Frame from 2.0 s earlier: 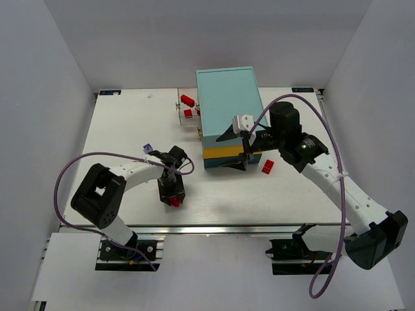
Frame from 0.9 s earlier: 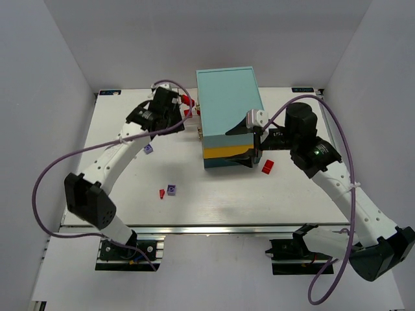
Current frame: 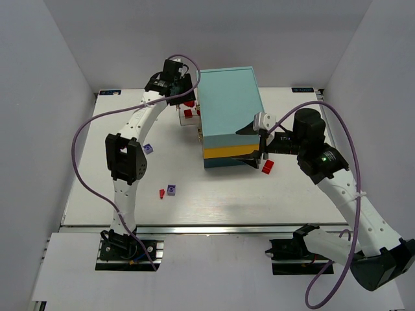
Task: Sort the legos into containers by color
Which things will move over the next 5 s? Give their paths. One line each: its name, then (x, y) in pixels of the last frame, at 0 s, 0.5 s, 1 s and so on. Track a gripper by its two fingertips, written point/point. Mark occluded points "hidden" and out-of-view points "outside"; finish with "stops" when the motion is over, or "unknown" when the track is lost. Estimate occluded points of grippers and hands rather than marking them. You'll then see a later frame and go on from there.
rounded red lego: (189, 102) (186, 109) stops
small red lego: (161, 194) (161, 194) (161, 194) (161, 194) (161, 194) (161, 194) (166, 160) (170, 133) hidden hidden hidden
robot's left gripper: (181, 101)/(193, 98) (182, 94)/(184, 93) (157, 142)/(162, 139) (153, 194)/(165, 186) (156, 200)/(163, 197) (157, 198)/(165, 195) (161, 189)/(164, 188) (173, 111)/(177, 110) (180, 103)/(192, 99) (182, 90)/(188, 87) (148, 104)/(161, 97)
robot's right gripper: (232, 156)/(235, 133) (233, 149)/(238, 132) (241, 145)/(246, 136) (246, 154)/(255, 143) (248, 156)/(258, 146) (249, 154)/(259, 144) (249, 153)/(259, 144) (250, 152)/(259, 144) (253, 150)/(266, 140) (269, 143)/(272, 141) (270, 156)/(280, 156)

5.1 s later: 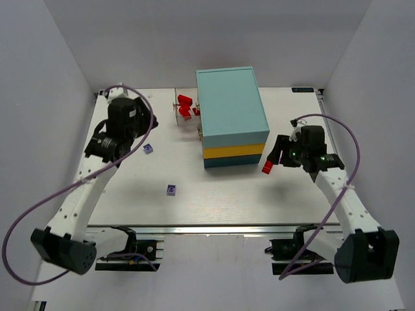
rectangular red lego: (268, 167) (268, 167) (268, 167) (268, 167) (272, 165) (265, 169) (222, 167) hidden hidden hidden (184, 99)
robot's left gripper: (140, 124)/(154, 117) (123, 164)/(135, 153) (121, 173)/(133, 161) (120, 175)/(132, 163) (120, 177)/(131, 165) (124, 178)/(136, 166) (125, 178)/(136, 166) (125, 179)/(136, 168) (126, 180)/(138, 169) (128, 180)/(139, 169) (137, 170)/(140, 166)
robot's right gripper: (268, 158)/(281, 159) (270, 164)/(282, 169) (267, 158)/(279, 163) (265, 161)/(275, 166) (273, 164)/(280, 166) (266, 173)/(269, 165) (222, 168)/(217, 160) (166, 110)/(169, 102) (174, 88)/(181, 84) (178, 85)/(186, 80) (186, 87)/(188, 85)

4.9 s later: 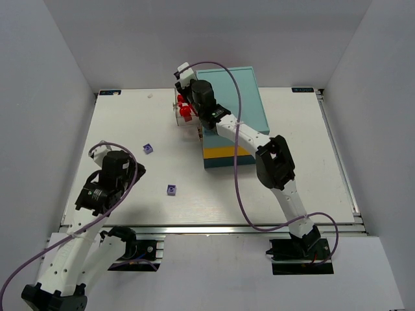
rectangular red lego: (184, 99) (185, 99) (185, 99) (194, 98) hidden hidden hidden hidden hidden hidden hidden
small clear drawer: (191, 107) (191, 107) (192, 107) (207, 106) (212, 105) stops
robot's left gripper: (133, 175)/(142, 166) (159, 142)/(159, 142) (169, 118)/(169, 118) (186, 116)/(193, 110) (192, 120)/(199, 114) (190, 127)/(192, 124) (194, 129)/(199, 124) (196, 135)/(200, 131) (196, 132)/(198, 131) (183, 133)/(184, 132) (167, 137)/(179, 133)
robot's right gripper: (184, 86)/(190, 82) (200, 87)/(200, 87) (242, 115)/(242, 115) (255, 117)/(255, 117) (258, 117)/(258, 117) (260, 119)/(260, 119) (261, 120)/(261, 120) (262, 119)/(262, 119) (263, 119)/(263, 119) (262, 119)/(262, 119) (256, 128)/(257, 125)

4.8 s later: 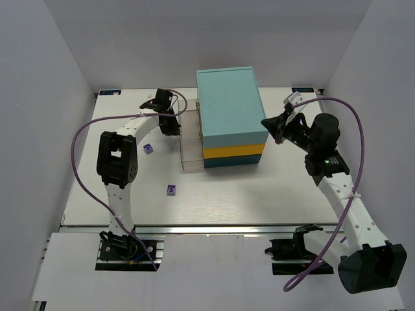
purple lego: (148, 148) (148, 148) (148, 148) (148, 148) (150, 148) (162, 150) (164, 158) (159, 166) (159, 166) (159, 165) (174, 136)
robot's left gripper: (175, 134)/(177, 133) (167, 132)/(178, 127) (150, 140)/(152, 139) (138, 154)/(151, 146) (144, 149)/(150, 145) (149, 143)/(155, 140) (172, 124)/(174, 123) (151, 153)/(165, 144) (151, 171)/(164, 160) (157, 167)/(162, 164) (169, 128)/(172, 126)
robot's right gripper: (262, 120)/(262, 120) (247, 150)/(249, 142) (222, 180)/(220, 173) (201, 195)/(197, 180) (201, 192)/(197, 178) (201, 191)/(198, 177) (203, 192)/(200, 177) (203, 191)/(201, 176) (203, 191)/(201, 176) (205, 190)/(202, 175) (205, 186)/(204, 178)

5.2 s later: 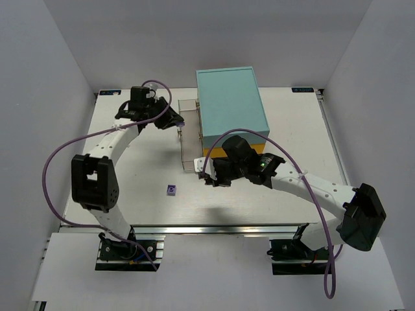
purple lego: (171, 190) (171, 190) (171, 190) hidden hidden hidden hidden hidden hidden (194, 143) (194, 143)
robot's left gripper: (179, 122)/(183, 120) (183, 127)/(192, 121) (119, 140)/(136, 127) (109, 173)/(125, 158) (109, 181)/(124, 165) (117, 186)/(131, 170) (119, 187)/(133, 171) (121, 188)/(135, 172) (128, 181)/(141, 166) (141, 171)/(154, 157) (159, 150)/(171, 141)
robot's right gripper: (205, 184)/(204, 180) (203, 192)/(199, 176) (176, 198)/(175, 179) (172, 197)/(174, 182) (172, 190)/(172, 183) (183, 141)/(186, 133) (186, 139)/(188, 131) (188, 144)/(190, 127) (177, 147)/(177, 137) (185, 106)/(185, 106) (271, 66)/(271, 66)

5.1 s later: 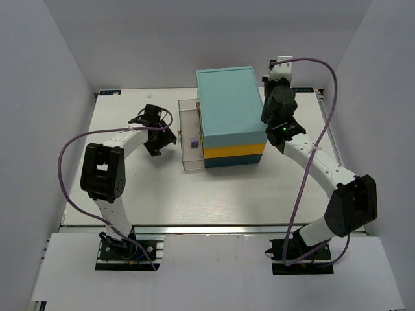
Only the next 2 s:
robot's left gripper: (160, 153)/(173, 144) (175, 154)/(187, 147) (191, 149)/(202, 141) (191, 148)/(201, 140) (162, 143)/(177, 131)
robot's right gripper: (282, 74)/(282, 74) (292, 99)/(292, 99) (259, 113)/(259, 113) (260, 113)/(260, 113) (265, 118)/(283, 113)

